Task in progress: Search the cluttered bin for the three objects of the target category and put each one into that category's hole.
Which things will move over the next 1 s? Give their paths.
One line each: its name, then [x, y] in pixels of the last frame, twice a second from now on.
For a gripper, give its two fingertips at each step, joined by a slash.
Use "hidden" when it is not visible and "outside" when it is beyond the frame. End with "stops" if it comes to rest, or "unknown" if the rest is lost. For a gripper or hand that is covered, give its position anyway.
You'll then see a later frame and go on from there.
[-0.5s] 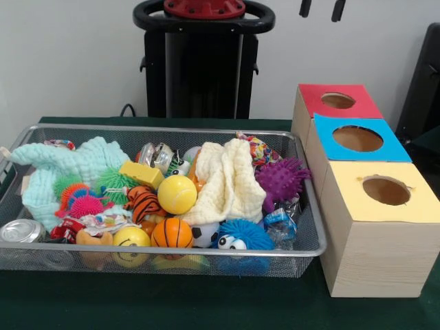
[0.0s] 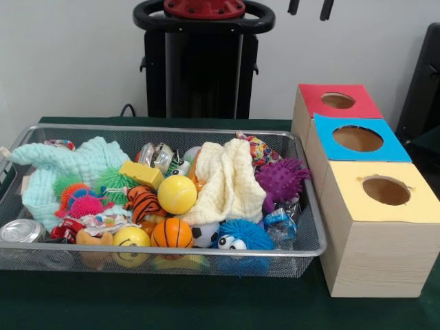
gripper: [316, 16]/[292, 12] [285, 19]/[261, 14] [228, 33]/[204, 27]

